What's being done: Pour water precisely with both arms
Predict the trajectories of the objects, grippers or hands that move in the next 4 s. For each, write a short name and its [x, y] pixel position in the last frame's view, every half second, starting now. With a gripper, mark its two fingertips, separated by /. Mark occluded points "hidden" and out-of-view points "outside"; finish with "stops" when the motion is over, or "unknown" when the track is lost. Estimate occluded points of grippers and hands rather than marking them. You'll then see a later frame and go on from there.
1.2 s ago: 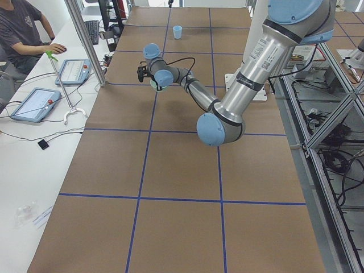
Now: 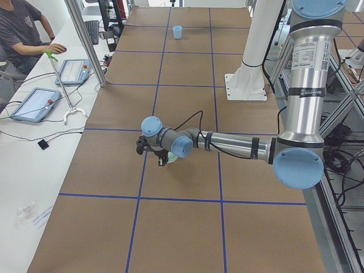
pale green bowl: [169, 154] [169, 157] [168, 160] [168, 163] hidden hidden hidden hidden [168, 163]
robot's left gripper: [166, 160]/[166, 159] [166, 169]/[166, 167] [163, 169]/[165, 158] [149, 170]/[153, 153] [141, 193]/[147, 173] [152, 204]/[156, 182] [159, 205]/[162, 184] [158, 202]/[162, 180] [156, 200]/[159, 179]

